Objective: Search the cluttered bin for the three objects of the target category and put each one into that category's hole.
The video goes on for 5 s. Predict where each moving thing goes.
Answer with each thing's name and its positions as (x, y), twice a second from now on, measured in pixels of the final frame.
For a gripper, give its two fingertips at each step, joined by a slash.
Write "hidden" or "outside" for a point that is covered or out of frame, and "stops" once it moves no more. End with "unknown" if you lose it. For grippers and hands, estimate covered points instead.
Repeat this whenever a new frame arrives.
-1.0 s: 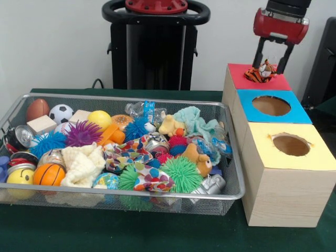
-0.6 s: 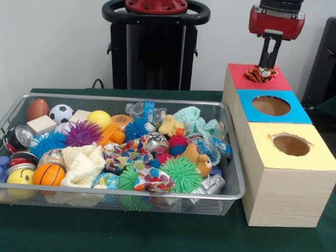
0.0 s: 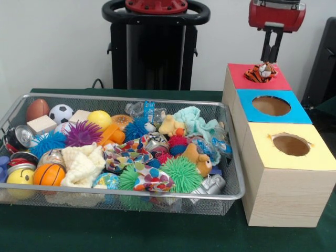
gripper: (265, 62)/(265, 62) (270, 59)/(270, 59) (270, 59)/(270, 59) (270, 60)/(270, 60) (263, 66)/(263, 66) (255, 65)/(255, 65) (248, 58)/(248, 58) (237, 55)/(237, 55) (224, 50)/(224, 50) (221, 47)/(221, 47) (219, 45)/(219, 45)

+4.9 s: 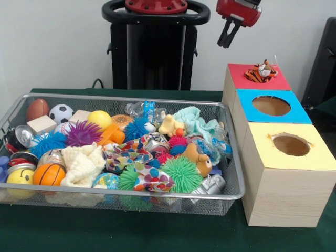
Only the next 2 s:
gripper: (220, 46)/(220, 46) (221, 46)/(221, 46) (221, 48)/(221, 48) (229, 54)/(229, 54) (246, 54)/(246, 54)

